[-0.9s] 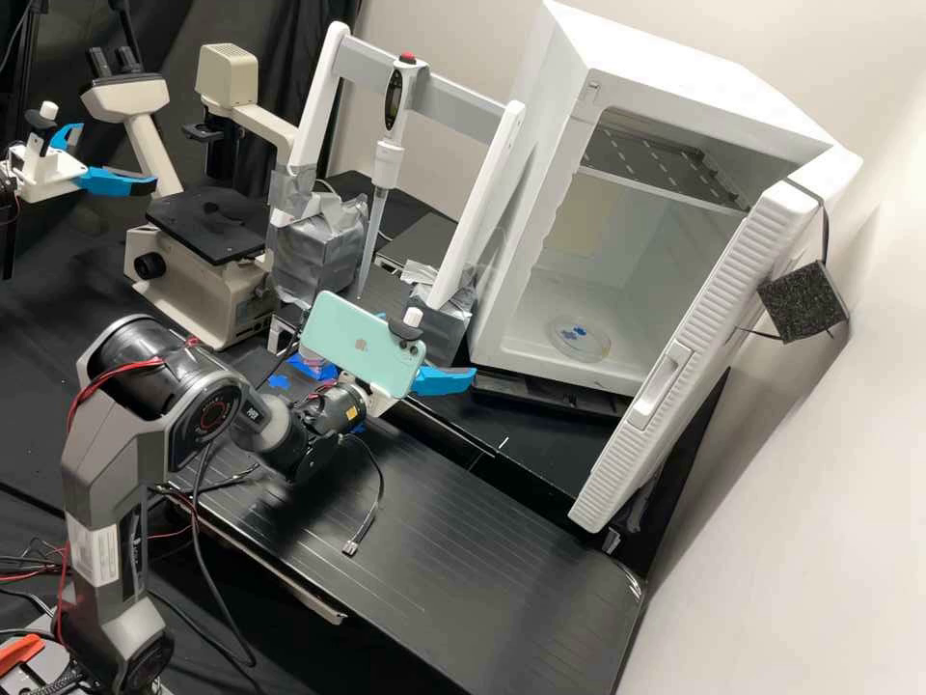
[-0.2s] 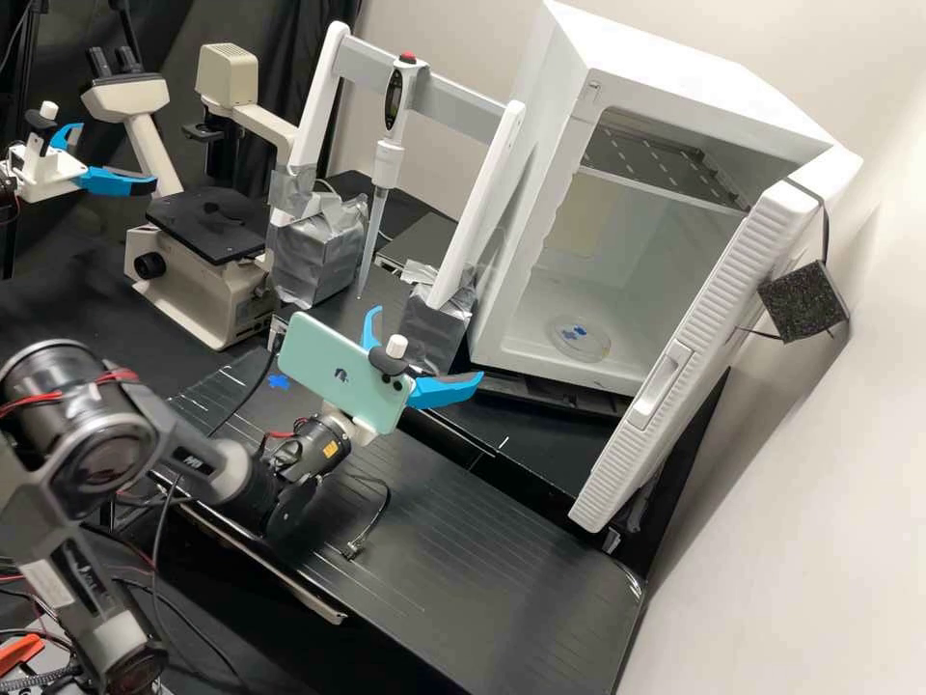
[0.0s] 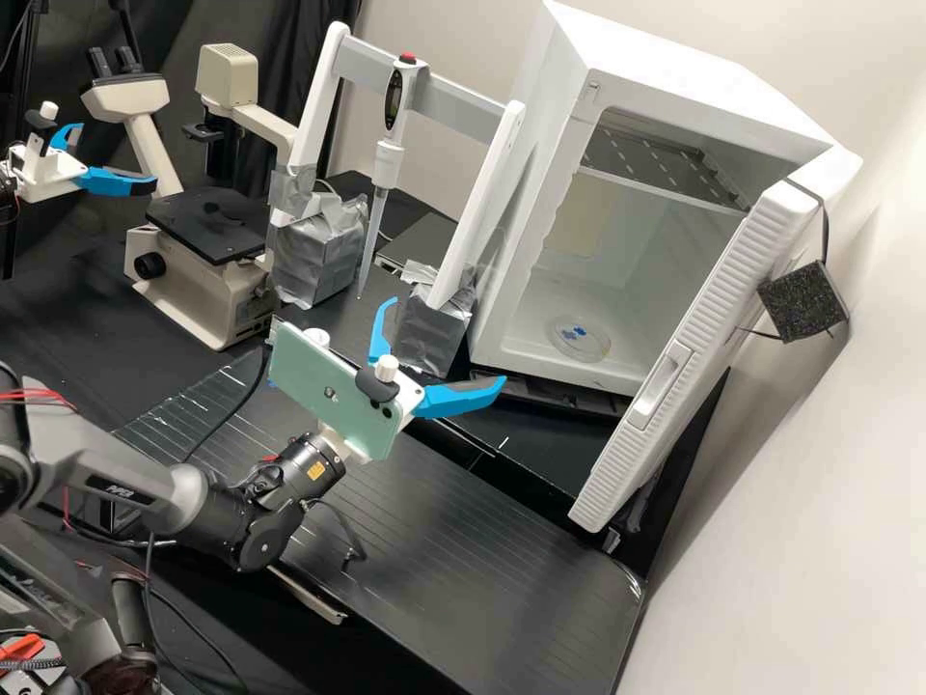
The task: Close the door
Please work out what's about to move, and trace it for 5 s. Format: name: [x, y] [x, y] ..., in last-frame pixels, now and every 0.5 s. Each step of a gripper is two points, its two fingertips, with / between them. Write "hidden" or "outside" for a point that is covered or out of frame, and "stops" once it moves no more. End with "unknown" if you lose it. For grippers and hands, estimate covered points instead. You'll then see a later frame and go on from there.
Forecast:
white incubator door: [715, 333] [715, 333] [714, 333] [713, 331] [701, 314] [671, 285] [659, 271] [662, 274] [663, 275] [651, 257] [647, 252]
robot's right gripper: [501, 390]/[381, 301] [587, 503]/[490, 374] [646, 532]/[554, 405] [643, 501]/[547, 389] [611, 465]/[513, 356] [538, 365]/[419, 283] [511, 347]/[386, 274] [529, 373]/[412, 289] [558, 374]/[447, 291] [545, 330]/[428, 255] [536, 334]/[422, 259]

